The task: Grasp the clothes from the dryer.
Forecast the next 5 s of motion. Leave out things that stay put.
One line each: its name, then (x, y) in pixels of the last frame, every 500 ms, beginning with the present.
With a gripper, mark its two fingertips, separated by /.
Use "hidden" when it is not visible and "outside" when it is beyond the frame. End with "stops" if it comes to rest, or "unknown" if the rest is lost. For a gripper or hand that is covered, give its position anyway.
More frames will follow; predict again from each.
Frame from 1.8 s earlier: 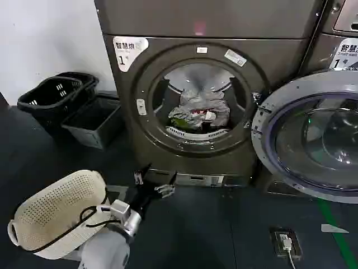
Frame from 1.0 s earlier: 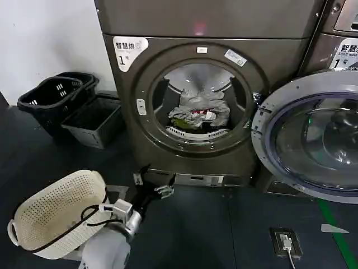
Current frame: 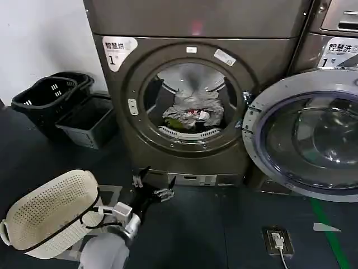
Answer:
gray garment with red print: (194, 109) (190, 110) (185, 110) (180, 109) (179, 109) (179, 110) (181, 113) (180, 118) (180, 122) (178, 130) (174, 139)
olive green garment: (175, 123) (170, 123) (165, 123) (159, 123) (158, 123) (158, 124) (159, 128) (158, 135) (156, 141) (152, 150) (148, 162)
robot's left gripper: (149, 172)/(168, 180) (148, 172)/(167, 180) (148, 172)/(167, 180) (146, 172)/(165, 179) (144, 168)/(164, 175) (144, 164)/(165, 171) (142, 164)/(163, 171) (141, 164)/(161, 170) (142, 166)/(162, 172) (142, 165)/(162, 171) (139, 162)/(160, 169)

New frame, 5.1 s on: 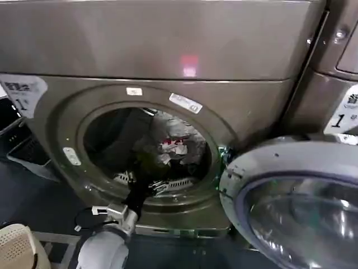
gray garment with red print: (173, 141) (172, 147) (170, 153) (169, 155) (169, 156) (170, 156) stops
olive green garment: (147, 164) (145, 171) (143, 178) stops
robot's left gripper: (136, 158)/(157, 166) (144, 135)/(153, 151) (156, 140)/(155, 158) (156, 151)/(152, 168) (156, 161)/(150, 178) (160, 163)/(152, 179) (157, 173)/(149, 189) (144, 176)/(136, 192) (141, 186)/(141, 187) stops

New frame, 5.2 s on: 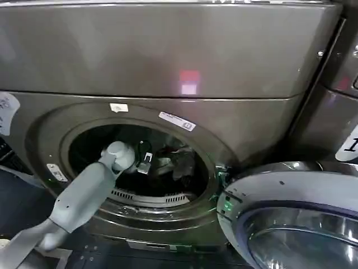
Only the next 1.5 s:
gray garment with red print: (172, 159) (167, 150) (163, 142) (158, 133)
olive green garment: (143, 180) (153, 169) (163, 158) (172, 147)
robot's left gripper: (146, 182)/(146, 182) (164, 154)/(164, 154) (163, 131)/(163, 131) (157, 136)/(157, 136)

